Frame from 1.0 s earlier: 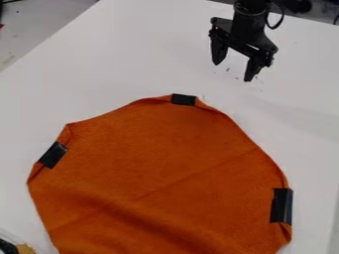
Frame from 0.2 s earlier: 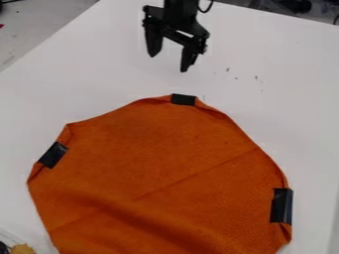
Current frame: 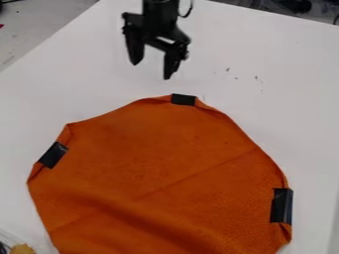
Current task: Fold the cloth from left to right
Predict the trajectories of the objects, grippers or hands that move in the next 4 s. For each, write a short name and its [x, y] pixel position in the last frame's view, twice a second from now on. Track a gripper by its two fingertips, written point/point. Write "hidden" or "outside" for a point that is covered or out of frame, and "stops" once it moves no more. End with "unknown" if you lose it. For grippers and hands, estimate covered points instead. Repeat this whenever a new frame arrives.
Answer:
orange cloth with taped corners: [160, 187] [160, 187] [160, 187] [160, 187] [151, 183] [145, 172] [148, 160] [162, 160] [174, 161]
black robot gripper: [135, 65]/[166, 80] [85, 114]/[121, 125] [46, 134]/[86, 142] [34, 147]/[70, 154] [36, 151]/[56, 155] [58, 127]/[65, 128] [86, 91]/[93, 92] [150, 90]/[157, 91] [206, 112]/[213, 114]

